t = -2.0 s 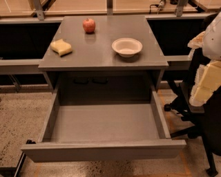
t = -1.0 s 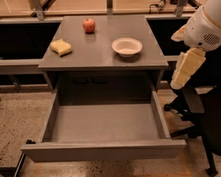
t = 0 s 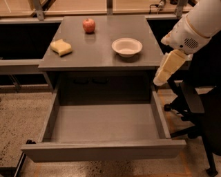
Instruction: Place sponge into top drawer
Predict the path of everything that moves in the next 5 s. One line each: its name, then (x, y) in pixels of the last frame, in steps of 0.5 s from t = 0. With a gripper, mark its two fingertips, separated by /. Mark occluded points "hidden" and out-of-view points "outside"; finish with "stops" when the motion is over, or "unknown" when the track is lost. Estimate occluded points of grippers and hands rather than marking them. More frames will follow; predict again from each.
robot gripper: (157, 83)/(162, 41) (135, 71)/(144, 33) (123, 66)/(132, 31) (115, 67)/(125, 33) (100, 64)/(110, 32) (88, 61)/(100, 32) (82, 59)/(94, 32) (77, 59)/(90, 34) (66, 56)/(79, 33) (57, 53)/(70, 32) (53, 55)/(66, 35)

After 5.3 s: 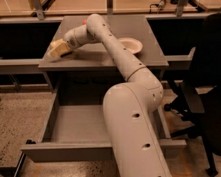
yellow sponge: (61, 48) (60, 47) (61, 46) (67, 48) (77, 49) (89, 50) (98, 55) (102, 63) (102, 65) (97, 73) (97, 85)
robot gripper: (50, 55)/(62, 37) (52, 54)/(61, 40) (56, 51)/(63, 41) (65, 53)/(70, 43) (75, 54)/(80, 43) (87, 55)/(92, 43) (97, 62)/(100, 49) (101, 69)/(103, 56) (100, 71)/(103, 58) (97, 80)/(98, 66) (97, 91)/(98, 77)

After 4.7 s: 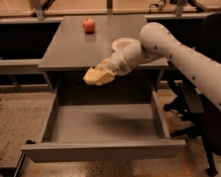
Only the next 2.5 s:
yellow sponge: (96, 76) (98, 90) (102, 104) (106, 115) (107, 121) (109, 123)
robot gripper: (96, 83)/(96, 69) (98, 96)/(99, 82) (102, 110)/(103, 96) (105, 121)/(107, 107) (106, 127)/(109, 113) (105, 133)/(111, 110)

